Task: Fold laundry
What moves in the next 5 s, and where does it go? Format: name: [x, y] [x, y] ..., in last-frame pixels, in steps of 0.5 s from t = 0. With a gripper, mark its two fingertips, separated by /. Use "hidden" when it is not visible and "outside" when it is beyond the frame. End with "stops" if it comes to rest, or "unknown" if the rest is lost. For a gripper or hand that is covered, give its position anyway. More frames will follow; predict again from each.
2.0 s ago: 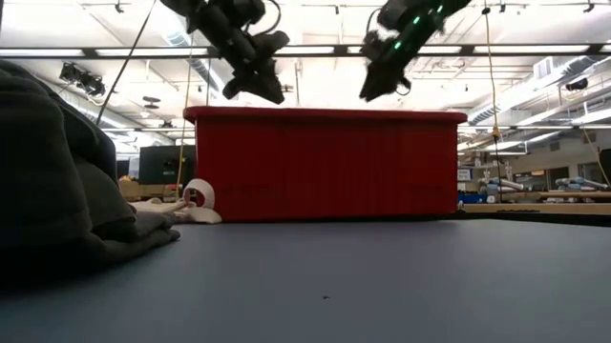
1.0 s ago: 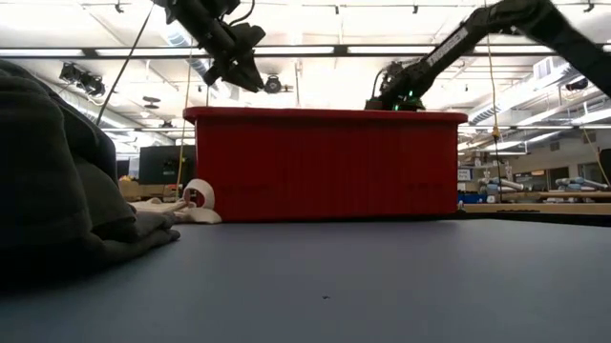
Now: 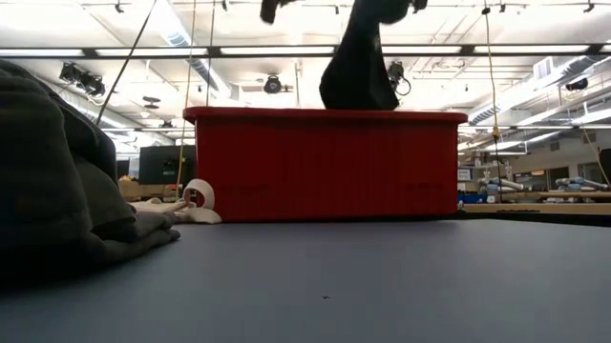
dark blue cloth: [361, 71] [470, 103] [451, 134] [414, 151] [368, 144] [355, 141] [350, 119] [350, 106] [352, 107] [354, 109] [364, 131]
robot's left gripper: outside outside [287, 47]/[293, 28] outside [355, 14]/outside [358, 14]/[358, 11] outside outside outside outside [337, 94]/[338, 90]
robot's right gripper: outside outside [415, 46]/[415, 49] [400, 14]/[398, 16] [364, 2]/[362, 3] outside outside outside outside outside [423, 89]/[423, 90]

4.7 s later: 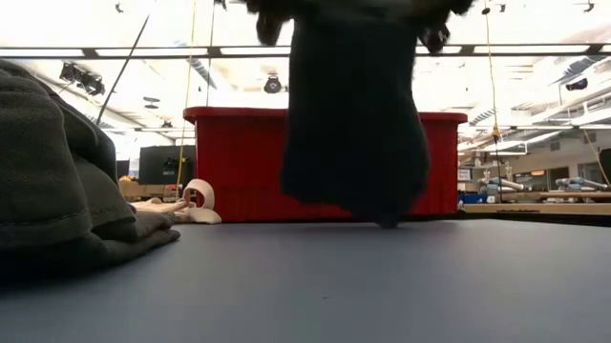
dark blue cloth: [355, 110] [370, 146] [384, 182] [396, 212] [394, 212] [390, 213] [366, 203] [311, 147] [174, 95] [37, 44] hidden
robot's left gripper: [340, 8]/[340, 5] [342, 129]/[343, 126] [332, 202]/[340, 195] [305, 184]/[329, 149] [254, 163]/[283, 129] [282, 232]/[335, 188] [339, 234]/[356, 217] [312, 119]/[314, 116] [115, 49]/[118, 43] outside outside
robot's right gripper: [389, 28]/[389, 29] [416, 136]/[416, 138] [405, 174]/[412, 185] [428, 150]/[453, 177] [444, 161]/[473, 195] [410, 188]/[448, 235] [384, 218]/[398, 237] [333, 104]/[334, 108] [174, 19]/[175, 24] outside outside

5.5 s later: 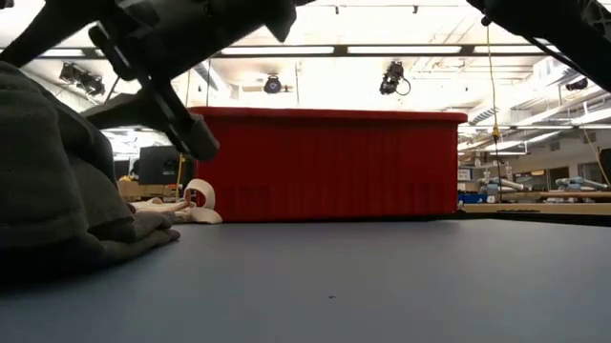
red plastic bin: [326, 164] [326, 164] [326, 164] [326, 164] [326, 164] [326, 164] [316, 153] [316, 153] [316, 153] [316, 153] [316, 159]
robot's left gripper: outside outside outside [164, 25]/outside [238, 57]/[261, 37] [257, 136]/[273, 125] [252, 166]/[264, 168] [246, 185]/[256, 190] [246, 198]/[251, 201] [264, 125]/[265, 125] outside
robot's right gripper: outside/[36, 125] outside outside/[3, 103] [203, 26]/[210, 49] [300, 56]/[305, 64] [327, 95]/[335, 99] [336, 110]/[344, 114] [337, 110]/[344, 114] [336, 110]/[343, 114] [341, 114]/[349, 118] [349, 96]/[356, 100]

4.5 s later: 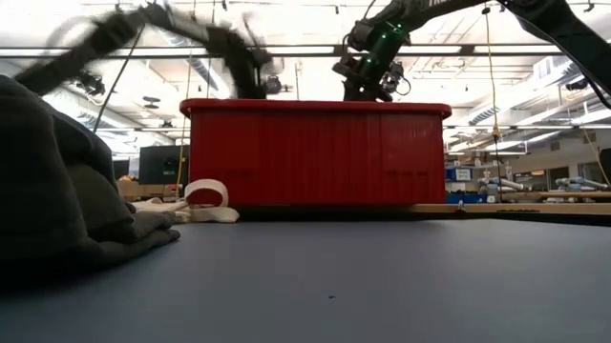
yellow cloth: hidden hidden [269, 59] [271, 57] [271, 59] [284, 59] [299, 59] [315, 67] [341, 98] [367, 141] [366, 183]
white cloth: hidden hidden [315, 74] [317, 73] [315, 79] [342, 93] [368, 107] hidden hidden hidden hidden
red plastic bin: [316, 153] [316, 159] [316, 165] stops
robot's left gripper: [264, 125]/[265, 125] outside outside outside outside outside outside outside outside outside [268, 75]/[287, 59]
robot's right gripper: [341, 114]/[349, 118] [349, 96]/[356, 100] [366, 20]/[369, 27] outside [324, 24]/[324, 24] [371, 73]/[372, 73] [375, 54]/[387, 63] [385, 27]/[396, 39] outside/[399, 17] [380, 28]/[387, 46] [369, 107]/[380, 123]

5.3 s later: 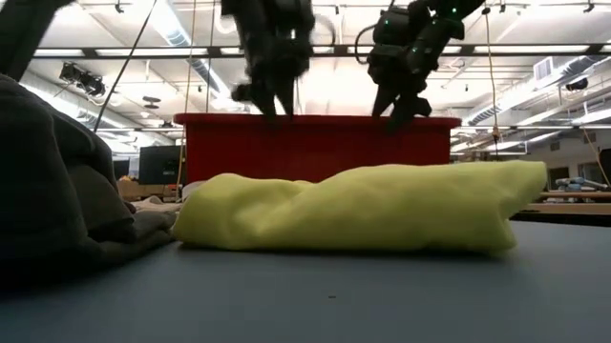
yellow cloth: [365, 209] [365, 209] [365, 209] [365, 209] [365, 209] [365, 209] [365, 209] [377, 214] [458, 157] [458, 211] [450, 239]
red plastic bin: [318, 167] [312, 167] [306, 168] stops
robot's left gripper: [276, 127]/[289, 118] [291, 130]/[302, 125] [299, 117]/[303, 104] [297, 120]/[302, 102] [250, 127]/[256, 108] [236, 148]/[240, 136] [259, 156]/[261, 146] [254, 159]/[256, 150] [266, 147]/[268, 133] [297, 165]/[299, 146] [292, 226]/[301, 212]
robot's right gripper: [374, 124]/[386, 137] [371, 113]/[385, 120] [361, 112]/[374, 129] [379, 126]/[391, 157] [419, 124]/[426, 161] [401, 106]/[416, 139] [362, 147]/[378, 168] [380, 190]/[384, 196] outside outside [511, 170]/[529, 184]

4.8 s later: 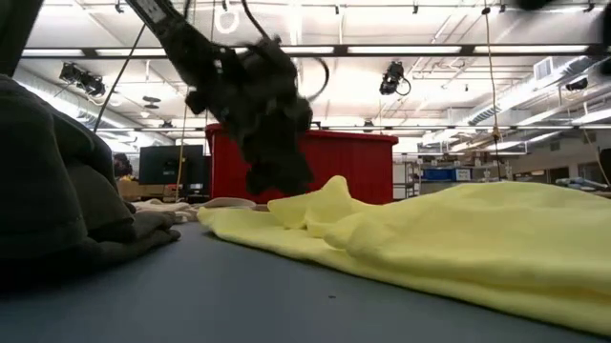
yellow cloth: [458, 243] [438, 233] [417, 223] [402, 216] [406, 217] [413, 220] [420, 222] [420, 222] [425, 217] [444, 219] [444, 217]
robot's left gripper: [307, 198]/[311, 182] [259, 224]/[269, 215] [247, 187]/[254, 181] [257, 190]/[262, 185] [232, 200]/[235, 195] [197, 219]/[200, 215] [280, 134]/[282, 125] [299, 119]/[302, 110] stops
robot's right gripper: outside [443, 237]/[458, 240] [393, 188]/[404, 191] [447, 216]/[461, 216] [477, 173]/[491, 179] [572, 226]/[585, 228] [483, 151]/[493, 155] [432, 192]/[438, 203] [472, 164]/[472, 165] outside outside

